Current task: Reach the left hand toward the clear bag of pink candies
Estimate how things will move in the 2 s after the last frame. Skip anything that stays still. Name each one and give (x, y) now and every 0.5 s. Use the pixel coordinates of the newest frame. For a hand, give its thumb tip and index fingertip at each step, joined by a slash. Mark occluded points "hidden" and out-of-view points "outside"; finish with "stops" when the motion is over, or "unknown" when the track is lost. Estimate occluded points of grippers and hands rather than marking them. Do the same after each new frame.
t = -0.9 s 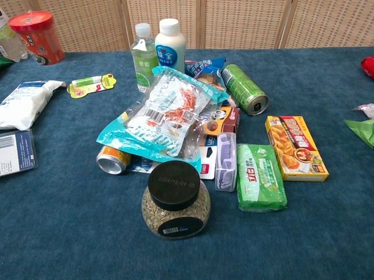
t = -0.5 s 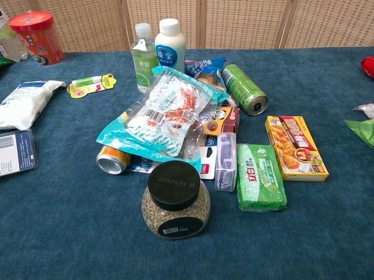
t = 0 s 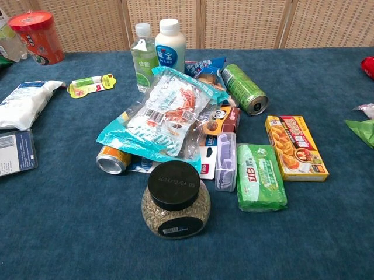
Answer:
left robot hand: outside (97, 142)/(130, 74) (114, 153)/(149, 88) (142, 156)/(176, 102) (154, 136)/(182, 104)

